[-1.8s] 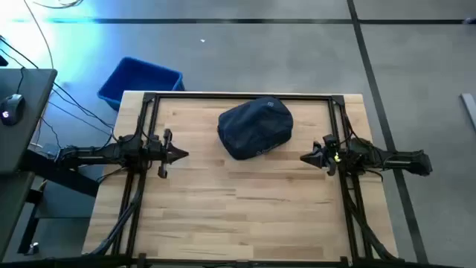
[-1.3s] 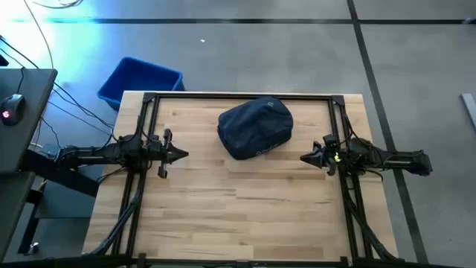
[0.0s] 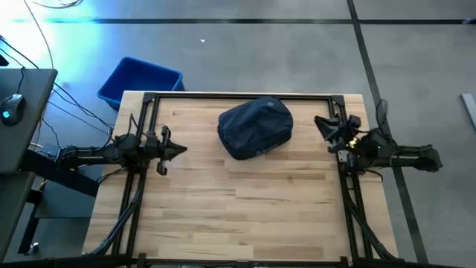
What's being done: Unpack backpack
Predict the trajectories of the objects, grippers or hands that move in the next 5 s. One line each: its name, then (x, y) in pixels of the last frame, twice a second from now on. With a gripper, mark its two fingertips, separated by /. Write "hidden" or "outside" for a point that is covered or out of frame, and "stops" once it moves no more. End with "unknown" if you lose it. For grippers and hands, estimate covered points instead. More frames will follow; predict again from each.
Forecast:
navy blue backpack: (255, 128) (255, 128) (255, 128) (254, 128) (250, 126) (242, 130) (238, 153) (237, 155) (232, 149) (227, 146) (224, 143)
robot's left gripper: (187, 148)/(187, 148) (181, 128)/(181, 128) (181, 126)/(181, 126) (182, 129)/(182, 129) (184, 132)/(184, 132) (187, 136)/(187, 136) (196, 149)/(196, 149) (198, 152)/(198, 152) stops
robot's right gripper: (312, 120)/(313, 117) (284, 119)/(287, 112) (274, 134)/(273, 127) (271, 144)/(269, 139) (266, 141)/(266, 140) (252, 131)/(252, 131) (233, 152)/(233, 152) (258, 175)/(255, 168) (255, 177)/(252, 168) (242, 169)/(242, 169) (236, 147)/(236, 147)

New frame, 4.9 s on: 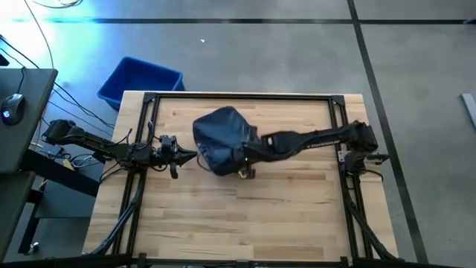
navy blue backpack: (225, 141) (220, 152) (216, 162) (214, 167) (214, 167) (214, 167) (214, 166) (213, 165) stops
robot's left gripper: (197, 155)/(197, 155) (197, 154)/(197, 154) (197, 152)/(197, 152) (197, 152)/(197, 152) (191, 169)/(191, 169) (204, 206)/(204, 207) (224, 211)/(223, 216) (229, 203)/(227, 209) (218, 194)/(216, 200) (216, 192)/(216, 194) (214, 196)/(214, 200)
robot's right gripper: (236, 151)/(236, 151) (227, 157)/(227, 157) (198, 187)/(198, 187) (196, 188)/(193, 182) (238, 197)/(231, 189) (243, 202)/(241, 196) (238, 207)/(238, 202) (236, 206)/(236, 201) (234, 204)/(235, 198) (225, 207)/(226, 200) (224, 202)/(226, 195)

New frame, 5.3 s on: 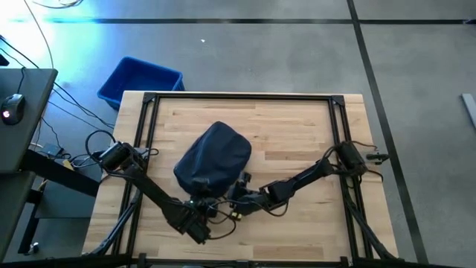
navy blue backpack: (213, 161) (213, 159) (213, 158) (212, 158) (213, 162) (215, 167) stops
robot's left gripper: (211, 188)/(211, 194) (211, 191)/(211, 192) (213, 198)/(213, 198) (213, 197)/(213, 197) (212, 199)/(212, 200) (221, 205)/(221, 210) (222, 194)/(222, 200) (218, 197)/(218, 198) stops
robot's right gripper: (222, 196)/(224, 188) (219, 197)/(221, 190) (217, 191)/(219, 184) (219, 186)/(220, 183) (223, 200)/(223, 200) (224, 204)/(224, 204) (225, 203)/(225, 203) (227, 201)/(227, 201) (226, 202)/(227, 196) (220, 207)/(222, 198) (224, 214)/(225, 205)

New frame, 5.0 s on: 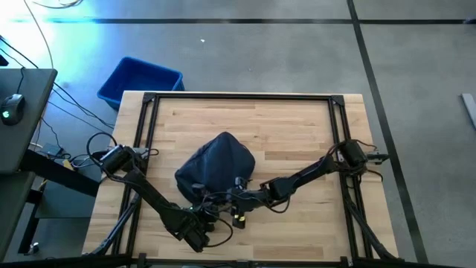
navy blue backpack: (215, 170) (218, 166) (218, 166) (218, 168) (217, 169) (217, 171) (218, 172) (224, 171) (234, 169) (234, 169) (227, 172)
robot's left gripper: (219, 195)/(219, 195) (219, 193)/(219, 193) (219, 195)/(220, 196) (220, 199)/(220, 199) (222, 201)/(222, 202) (219, 203)/(219, 203) (213, 208)/(213, 208) (197, 178)/(198, 182) (213, 193)/(215, 200) (233, 190)/(232, 197) (228, 201)/(228, 201)
robot's right gripper: (224, 214)/(225, 205) (230, 224)/(230, 215) (224, 211)/(225, 203) (224, 209)/(225, 201) (220, 204)/(221, 197) (225, 197)/(225, 197) (256, 174)/(256, 174) (242, 206)/(242, 206) (237, 206)/(237, 206) (237, 206)/(237, 206) (246, 202)/(246, 202)

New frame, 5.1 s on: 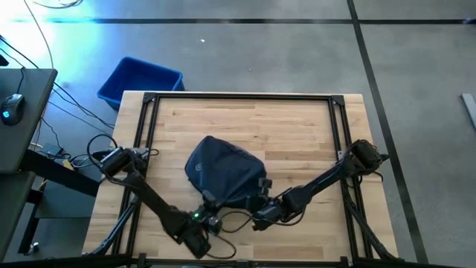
navy blue backpack: (226, 173) (223, 179) (216, 185) (213, 185) (213, 185) (213, 184) (212, 184) (213, 189) (213, 189) (219, 180) (221, 178)
first aid kit: hidden hidden (206, 194) (203, 193) hidden hidden hidden (199, 193) (199, 193) (207, 186) (209, 184)
robot's left gripper: (225, 201)/(225, 201) (213, 196)/(213, 196) (198, 172)/(198, 172) (190, 187)/(193, 194) (227, 212)/(226, 222) (237, 202)/(236, 209) (232, 207)/(232, 207) (224, 213)/(224, 213) (214, 218)/(214, 218) (217, 219)/(217, 219) (215, 215)/(213, 221)
robot's right gripper: (249, 200)/(249, 200) (267, 182)/(267, 182) (246, 213)/(246, 213) (242, 208)/(242, 208) (242, 207)/(242, 207) (242, 206)/(242, 206) (244, 203)/(244, 203) (250, 194)/(250, 194) (249, 161)/(249, 161) (252, 150)/(252, 149) (256, 171)/(259, 161)

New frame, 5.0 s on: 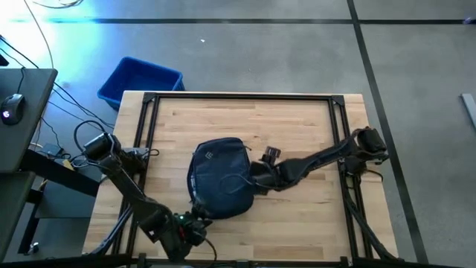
navy blue backpack: (221, 178) (221, 178) (222, 178) (219, 166) (219, 165) (219, 166) (222, 168) stops
robot's left gripper: (215, 215)/(213, 221) (221, 200)/(219, 208) (225, 180)/(225, 180) (202, 111)/(202, 111) (197, 108)/(200, 113) (200, 138)/(202, 144) (199, 178)/(200, 181) (205, 175)/(205, 177) (198, 188)/(198, 188) (201, 194)/(201, 194) (203, 189)/(203, 189)
robot's right gripper: (256, 171)/(259, 161) (255, 195)/(259, 184) (255, 215)/(256, 203) (239, 221)/(239, 209) (239, 219)/(240, 207) (236, 211)/(237, 199) (227, 183)/(231, 174) (224, 189)/(229, 181) (224, 184)/(229, 176) (224, 186)/(229, 179) (220, 183)/(223, 179)

